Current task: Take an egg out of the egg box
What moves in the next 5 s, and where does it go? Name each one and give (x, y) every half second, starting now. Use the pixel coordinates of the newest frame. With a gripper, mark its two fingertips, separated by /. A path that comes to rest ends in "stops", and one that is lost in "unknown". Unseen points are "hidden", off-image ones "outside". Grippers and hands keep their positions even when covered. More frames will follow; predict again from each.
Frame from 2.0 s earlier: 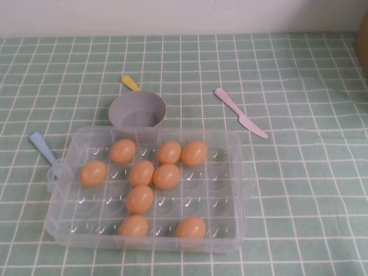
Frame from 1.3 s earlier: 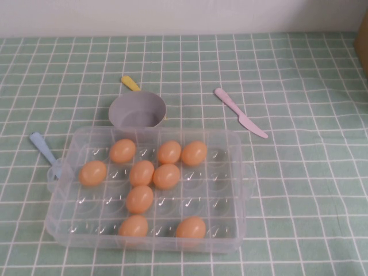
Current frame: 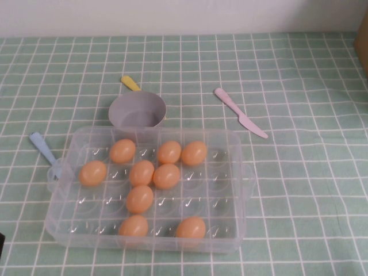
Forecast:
brown egg: (93, 173) (93, 173) (93, 173) (93, 173) (93, 173) (93, 173) (93, 173) (93, 173) (93, 173) (93, 174) (92, 165)
robot's left gripper: outside (18, 222)/(18, 222) (59, 196)/(59, 196) (89, 178)/(89, 178) (89, 159)/(94, 163) (85, 157)/(100, 177) (86, 157)/(98, 178) (84, 157)/(97, 177) (89, 157)/(101, 176) (91, 161)/(103, 180) (93, 166)/(103, 183)

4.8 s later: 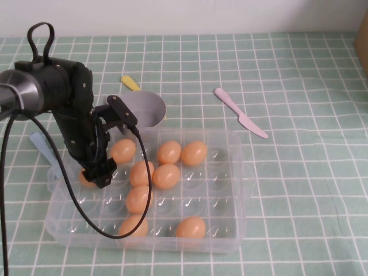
brown egg: (93, 174) (91, 150) (90, 126) (123, 98) (128, 102) (129, 109) stops
robot's left gripper: (92, 165)/(104, 184) (94, 169)/(102, 182) (92, 121)/(104, 135) (126, 85)/(140, 95) (130, 99)/(142, 109) (131, 105)/(142, 115) (129, 101)/(144, 113) (122, 78)/(129, 83) (102, 53)/(102, 54) (57, 140)/(57, 140) (30, 171)/(30, 171)

